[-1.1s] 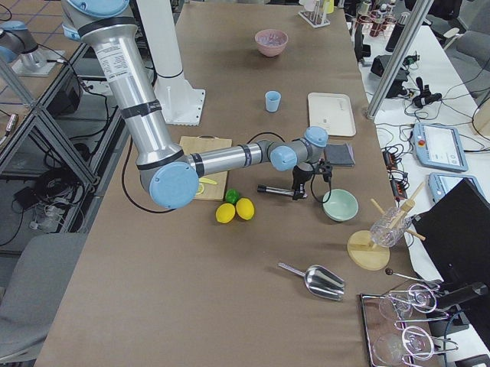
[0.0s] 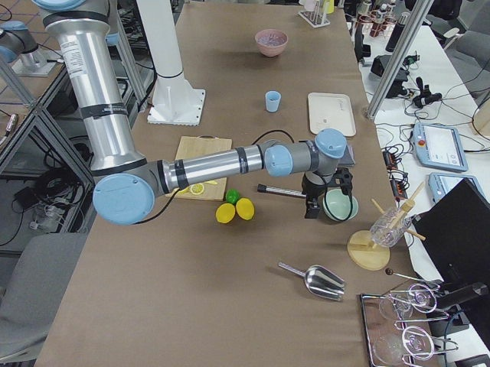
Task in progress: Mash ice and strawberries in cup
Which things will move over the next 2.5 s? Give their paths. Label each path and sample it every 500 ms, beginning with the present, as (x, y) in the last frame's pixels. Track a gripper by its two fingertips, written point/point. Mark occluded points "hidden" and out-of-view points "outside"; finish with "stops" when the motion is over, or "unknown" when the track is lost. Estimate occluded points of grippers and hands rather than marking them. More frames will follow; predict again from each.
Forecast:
robot's right gripper: (302, 200)/(305, 223) (285, 227)/(285, 255) (275, 237)/(274, 265) (271, 240)/(269, 268) stops

